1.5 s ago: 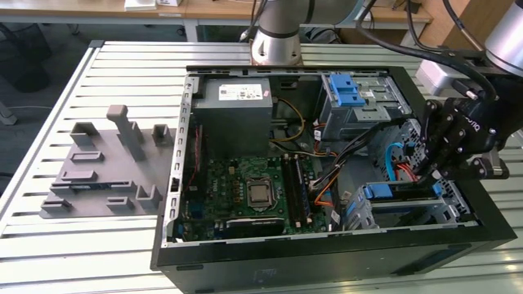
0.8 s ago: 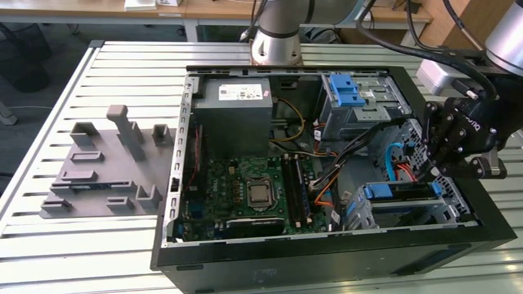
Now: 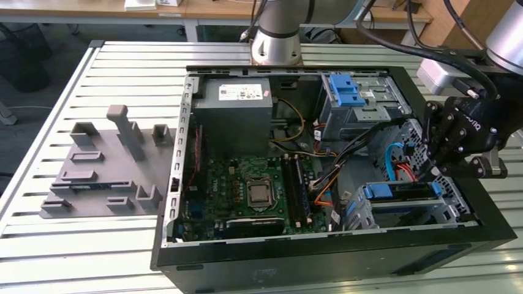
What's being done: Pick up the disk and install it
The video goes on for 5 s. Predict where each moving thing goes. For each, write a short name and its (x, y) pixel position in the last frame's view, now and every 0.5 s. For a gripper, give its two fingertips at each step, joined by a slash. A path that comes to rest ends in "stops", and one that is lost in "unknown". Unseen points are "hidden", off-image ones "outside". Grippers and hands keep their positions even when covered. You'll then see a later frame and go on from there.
gripper: (425, 177)/(425, 177) (425, 177)/(426, 177) (426, 177)/(426, 177) (423, 177)/(423, 177) (423, 175)/(423, 175) (411, 175)/(411, 175) (407, 172)/(407, 173) (409, 167)/(409, 167) (410, 161)/(410, 161) (409, 154)/(409, 154) (409, 147)/(409, 147)

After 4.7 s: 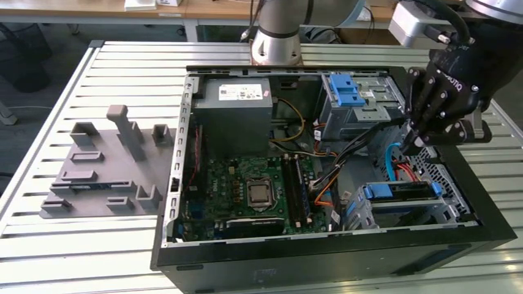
gripper: (409, 151)/(409, 152) (408, 144)/(408, 145) (407, 141)/(407, 141) (407, 142)/(407, 142) (405, 141)/(408, 144) (405, 142)/(407, 145) (403, 141)/(407, 149) (401, 144)/(405, 152) (401, 148)/(402, 152) stops

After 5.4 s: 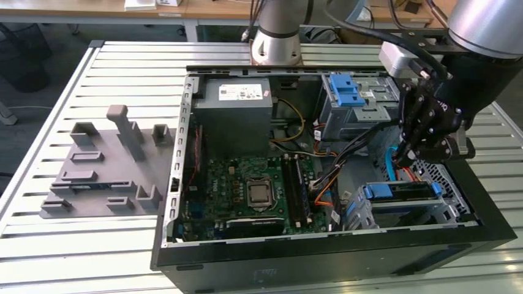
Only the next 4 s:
gripper: (402, 158)/(404, 161) (402, 160)/(404, 163) (402, 159)/(403, 162) (401, 167)/(403, 171) (403, 173)/(404, 177) (402, 174)/(404, 178) (402, 177)/(403, 181) stops

